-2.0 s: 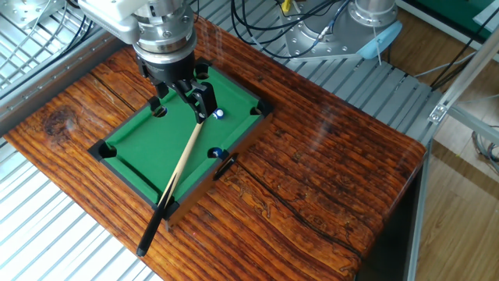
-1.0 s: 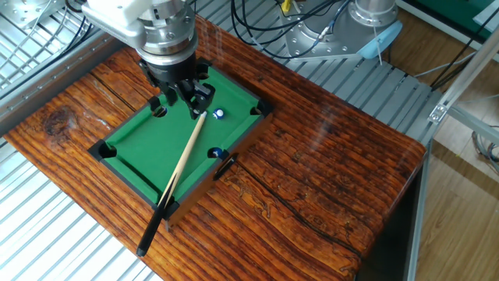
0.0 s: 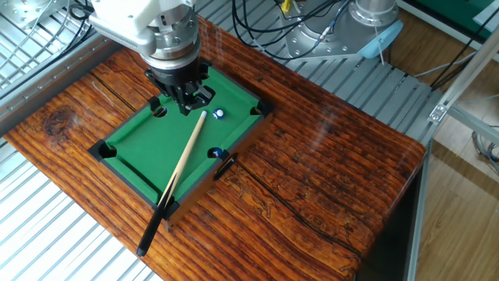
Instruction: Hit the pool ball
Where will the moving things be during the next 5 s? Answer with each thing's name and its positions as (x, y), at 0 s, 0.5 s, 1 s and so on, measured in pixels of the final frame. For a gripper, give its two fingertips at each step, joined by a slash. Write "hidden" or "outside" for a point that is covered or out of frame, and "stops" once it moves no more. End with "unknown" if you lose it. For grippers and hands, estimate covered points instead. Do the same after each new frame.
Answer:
gripper: (187, 109)/(186, 108) (187, 109)/(186, 109) (187, 109)/(187, 109) (188, 111)/(187, 111) (188, 110)/(187, 110) (189, 108)/(188, 108) (180, 118)/(178, 117) (167, 154)/(165, 153) (156, 193)/(155, 192) (155, 203)/(149, 201) (154, 214)/(140, 209)

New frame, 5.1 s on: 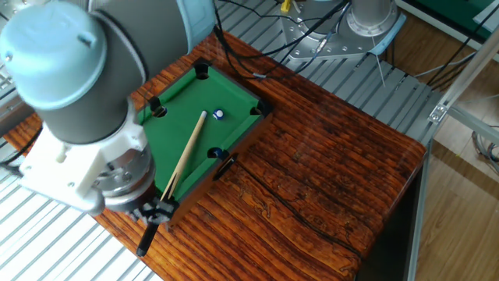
gripper: (152, 216)/(139, 211) (137, 233)/(119, 229) (129, 248)/(110, 244) (133, 252)/(113, 248) (141, 242)/(119, 239) (144, 235)/(120, 233) (153, 229)/(129, 227) (163, 227)/(140, 224) (163, 223)/(141, 219) (162, 225)/(140, 221) (163, 226)/(144, 222)

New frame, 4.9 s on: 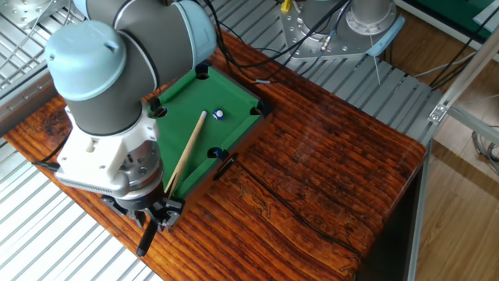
wooden cue stick with black handle: (172, 183) (172, 183) (171, 182) (172, 181) (174, 187) (185, 199) (203, 202) (214, 204) (219, 203) (223, 203) (223, 197)
gripper: (163, 226)/(144, 222) (161, 227)/(148, 224) (155, 225)/(154, 224) (155, 223)/(155, 222) (156, 232)/(156, 232) (172, 245)/(171, 245) (195, 249)/(194, 249) (217, 245)/(216, 245) (229, 247)/(228, 247) (235, 250)/(234, 250) (231, 244)/(230, 244)

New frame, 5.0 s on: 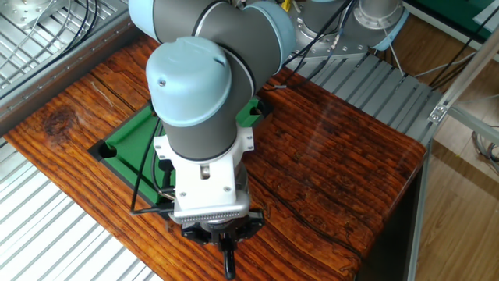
wooden cue stick with black handle: (223, 197) (224, 198) (225, 200) (229, 198) (233, 197) (236, 203) (238, 205) (238, 203) (239, 202) (240, 200) (240, 197)
gripper: (230, 244)/(230, 244) (231, 244)/(230, 244) (233, 245)/(233, 245) (242, 243)/(242, 244) (250, 240)/(250, 240) (254, 250)/(253, 250) (256, 252)/(256, 252) (257, 249)/(257, 249) (259, 248)/(259, 248) (261, 245)/(260, 246) (259, 240)/(258, 240)

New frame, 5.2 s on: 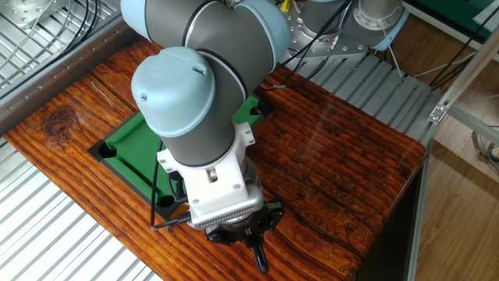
wooden cue stick with black handle: (239, 195) (240, 194) (242, 193) (241, 191) (239, 188) (235, 182) (233, 181) (240, 189) (245, 188) (251, 184) (252, 179)
gripper: (258, 239)/(258, 239) (258, 237)/(257, 237) (262, 236)/(261, 236) (260, 233)/(260, 234) (258, 228)/(257, 228) (249, 221)/(248, 221) (244, 215)/(244, 215) (260, 233)/(259, 233) (263, 231)/(263, 231) (275, 221)/(274, 221) (280, 216)/(279, 216)

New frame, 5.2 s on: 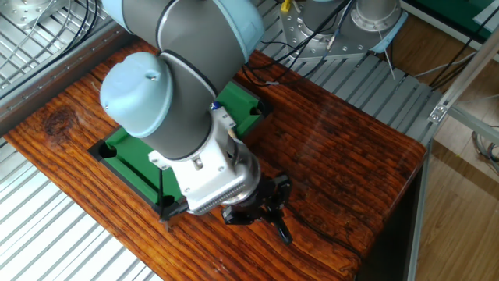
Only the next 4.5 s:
wooden cue stick with black handle: (252, 177) (242, 171) (235, 172) (232, 180) (234, 176) (235, 173) (237, 174) (235, 170) (230, 161) (225, 162)
blue and white pool ball: (215, 108) (211, 101) (209, 97) (209, 97) (209, 97) (209, 97) (209, 97) (209, 95) (207, 90) (206, 86)
gripper: (279, 214)/(278, 214) (268, 203)/(268, 204) (255, 212)/(254, 212) (251, 221)/(250, 221) (251, 216)/(250, 216) (252, 213)/(252, 213) (254, 213)/(253, 213) (253, 212)/(253, 212) (246, 199)/(245, 199) (240, 202)/(239, 202)

